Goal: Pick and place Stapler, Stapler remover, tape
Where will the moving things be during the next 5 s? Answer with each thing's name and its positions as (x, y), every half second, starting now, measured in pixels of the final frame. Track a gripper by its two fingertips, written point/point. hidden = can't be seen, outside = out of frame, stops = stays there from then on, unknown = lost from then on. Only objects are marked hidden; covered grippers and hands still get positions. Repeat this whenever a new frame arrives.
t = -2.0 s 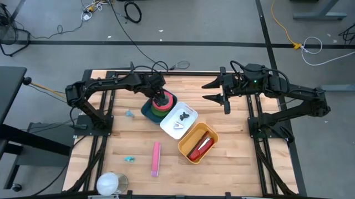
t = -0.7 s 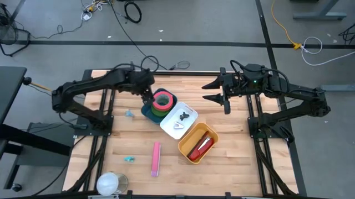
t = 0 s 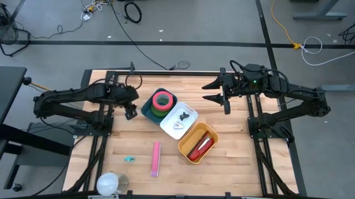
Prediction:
robot's left gripper: (134, 99)/(137, 106) (132, 108)/(131, 116) (130, 105)/(128, 116) (132, 104)/(131, 116) (133, 106)/(131, 117) (133, 107)/(130, 118) (132, 107)/(129, 118) (132, 108)/(129, 119) (131, 110)/(128, 117) stops
robot's right gripper: (203, 97)/(202, 89) (203, 97)/(202, 89) (202, 97)/(202, 89) (203, 98)/(203, 90) (209, 97)/(209, 88) stops

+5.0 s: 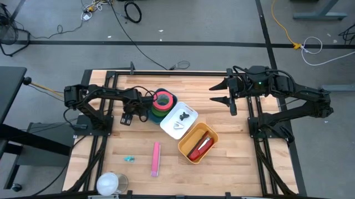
light blue staple remover: hidden hidden hidden hidden hidden hidden hidden hidden (181, 110) (179, 116) (181, 120)
robot's left gripper: (129, 111)/(127, 116) (128, 109)/(126, 115) (119, 109)/(117, 115) (121, 102)/(120, 108) (132, 92)/(131, 98) (143, 87)/(143, 94) (159, 90)/(159, 97) (176, 97)/(176, 104) (180, 106)/(179, 114) (180, 112)/(179, 119) (180, 116)/(179, 123)
robot's right gripper: (210, 99)/(209, 90) (210, 99)/(209, 90) (210, 99)/(209, 90) (209, 98)/(209, 89) (209, 98)/(209, 89) (209, 98)/(209, 89) (209, 97)/(209, 88) (209, 97)/(209, 88) (209, 97)/(209, 88) (209, 97)/(209, 88) (219, 94)/(219, 85)

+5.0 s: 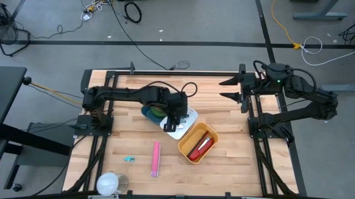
light blue staple remover: (181, 120) hidden hidden hidden hidden (181, 132) stops
robot's left gripper: (180, 116)/(179, 123) (181, 117)/(180, 123) (181, 118)/(180, 124) (181, 119)/(180, 125) (180, 115)/(179, 125) (177, 114)/(176, 125) (177, 122)/(174, 129) (172, 133)/(171, 136) (163, 142)/(163, 142) (152, 157)/(152, 157) (147, 159)/(147, 159)

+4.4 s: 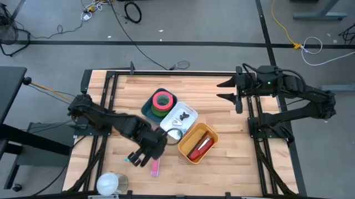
robot's left gripper: (154, 153)/(154, 154) (149, 159)/(149, 159) (140, 162)/(140, 162) (131, 162)/(131, 162) (124, 159)/(124, 160) (125, 157)/(124, 157) (124, 155)/(123, 157) (127, 154)/(123, 162) (129, 154)/(126, 162) stops

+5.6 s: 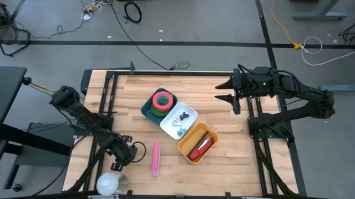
teal staple remover: hidden hidden hidden (133, 155) (136, 152) (149, 138) (161, 130) (172, 125) (176, 126) (173, 129) (171, 130)
robot's left gripper: (128, 158)/(127, 160) (126, 159)/(126, 161) (124, 161)/(124, 163) (128, 156)/(128, 158) (133, 152)/(133, 154) (147, 138)/(146, 140) (158, 123)/(158, 125) (168, 121)/(168, 123) (172, 127)/(171, 129) stops

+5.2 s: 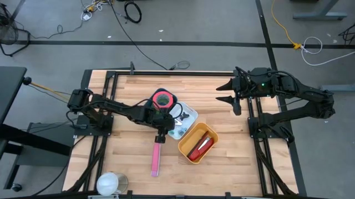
robot's left gripper: (172, 126)/(171, 130) (176, 124)/(176, 129) (175, 132)/(173, 138) (163, 150)/(158, 154) (164, 151)/(155, 157) (161, 156)/(151, 159) (161, 156)/(151, 157) (160, 157)/(151, 158) (158, 157)/(152, 157) (162, 155)/(156, 155) (163, 156)/(157, 157)

